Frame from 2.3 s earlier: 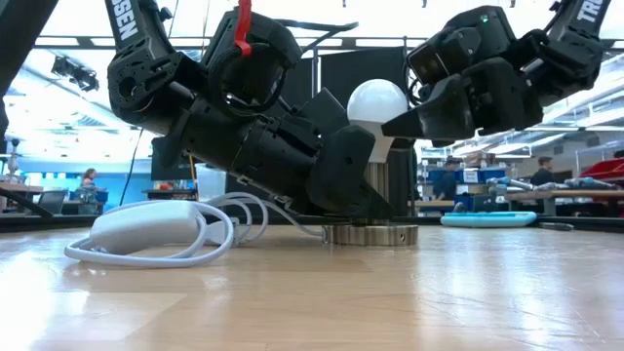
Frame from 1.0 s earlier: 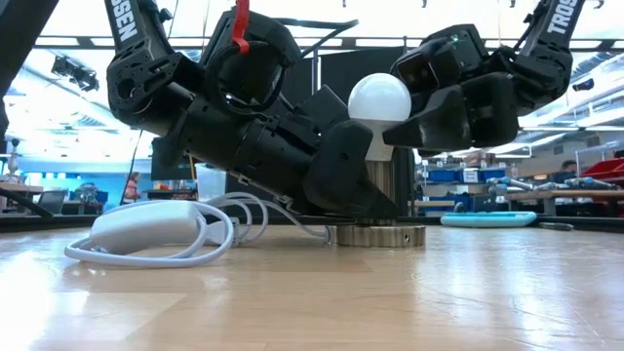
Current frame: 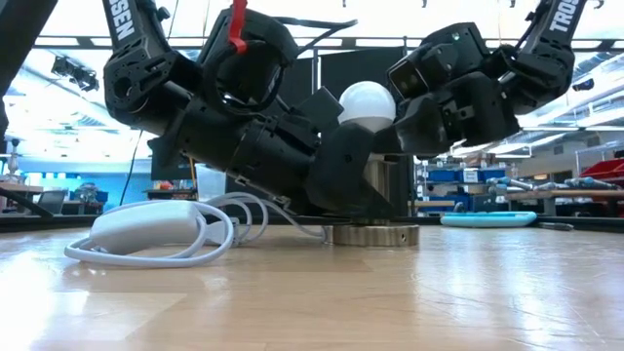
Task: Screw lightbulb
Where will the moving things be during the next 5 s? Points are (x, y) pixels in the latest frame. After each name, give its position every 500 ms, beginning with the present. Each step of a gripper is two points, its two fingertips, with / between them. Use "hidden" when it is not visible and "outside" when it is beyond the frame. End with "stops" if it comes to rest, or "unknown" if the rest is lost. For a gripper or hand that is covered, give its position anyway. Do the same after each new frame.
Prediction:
white lightbulb: (369, 118) (362, 121) (355, 123) (350, 121) (362, 119) (362, 120) (363, 122) (361, 122) (367, 124) stops
metal lamp base with socket: (372, 210) (363, 209) (356, 209) (353, 209) (352, 209) (354, 209) stops
robot's left gripper: (369, 220)/(389, 220) (356, 215)/(378, 215) (352, 214)/(375, 213) (349, 216)/(372, 214) (348, 215)/(371, 214) (350, 216)/(373, 215) stops
robot's right gripper: (365, 147)/(347, 152) (352, 156)/(344, 162) (340, 152)/(342, 161) (336, 153)/(340, 160) (342, 159)/(340, 167) (359, 145)/(339, 154) (355, 136)/(334, 142) (348, 152)/(331, 157) (359, 137)/(339, 147) (366, 147)/(341, 153) (374, 140)/(344, 144)

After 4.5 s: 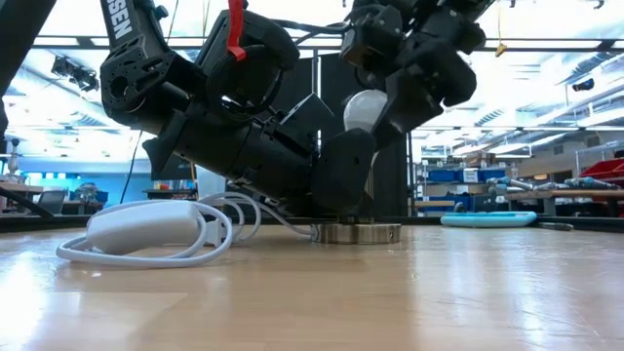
white lightbulb: (368, 124) (369, 125) (369, 125) (369, 125) (379, 124) (397, 122) (430, 122) (441, 122) stops
metal lamp base with socket: (358, 209) (358, 209) (358, 209) (358, 209) (370, 208) (391, 207) (440, 209) (455, 210) (454, 210) (449, 208) (445, 206)
white power cord with switch and plug: (164, 230) (164, 230) (164, 230) (164, 230) (169, 230) (179, 230) (208, 231) (220, 231) stops
robot's left gripper: (354, 217)/(377, 215) (354, 217)/(377, 215) (354, 217)/(377, 215) (354, 217)/(377, 215) (356, 215)/(379, 212) (389, 207)/(409, 205) (435, 206)/(459, 207) (447, 207)/(472, 208) (444, 207)/(470, 207) (436, 205)/(463, 203) (438, 199)/(465, 197)
robot's right gripper: (365, 149)/(341, 154) (372, 138)/(343, 142) (371, 150)/(339, 147) (368, 150)/(341, 146) (371, 147)/(343, 143) (401, 146)/(369, 148) (440, 146)/(407, 155) (452, 145)/(424, 156) (447, 151)/(430, 162) (437, 155)/(441, 165) (434, 153)/(451, 166)

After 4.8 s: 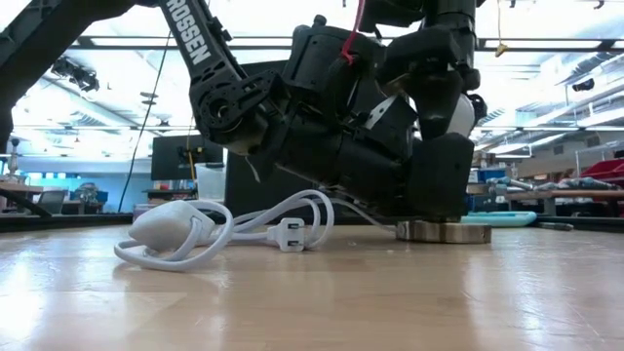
robot's left gripper: (436, 201)/(463, 199) (440, 199)/(467, 197) (440, 198)/(467, 195) (438, 197)/(465, 196) (432, 208)/(458, 209) stops
robot's right gripper: (434, 155)/(449, 166) (425, 148)/(433, 165) (420, 143)/(415, 162) (422, 139)/(408, 157) (425, 139)/(410, 157) (430, 122)/(402, 135) (459, 134)/(400, 134) (467, 145)/(400, 139) (458, 145)/(398, 138) stops

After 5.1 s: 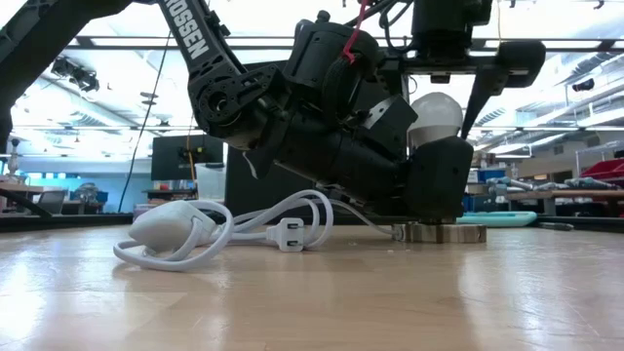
robot's right gripper: (462, 142)/(402, 137) (467, 152)/(406, 151) (463, 154)/(404, 151) (456, 154)/(404, 151) (455, 154)/(406, 152) (449, 152)/(404, 153) (440, 150)/(406, 154) (432, 147)/(414, 156) (424, 147)/(426, 158) (420, 147)/(421, 159) (420, 141)/(399, 154)

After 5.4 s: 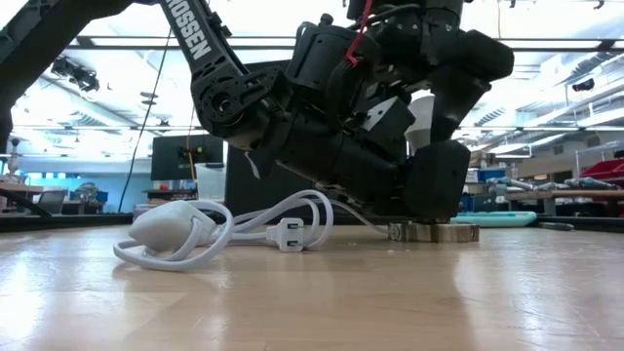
robot's right gripper: (435, 148)/(392, 153) (460, 155)/(393, 150) (459, 157)/(391, 149) (451, 156)/(397, 149) (451, 156)/(397, 150) (452, 154)/(399, 150) (447, 157)/(394, 151) stops

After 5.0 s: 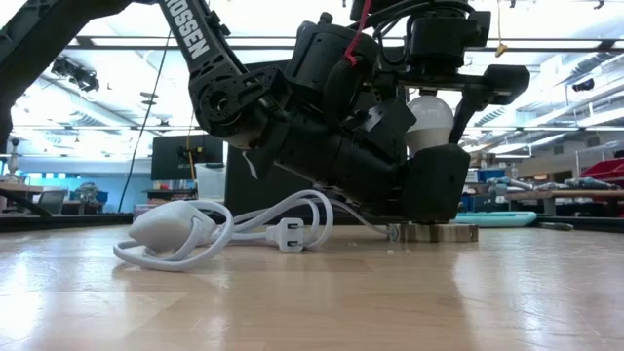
robot's right gripper: (447, 157)/(394, 150) (450, 156)/(396, 150) (458, 159)/(403, 154) (457, 159)/(402, 155) (457, 159)/(402, 155) (454, 160)/(404, 157) (452, 160)/(404, 156) (451, 160)/(402, 157) (441, 156)/(399, 157) (428, 152)/(400, 159) (423, 151)/(402, 160)

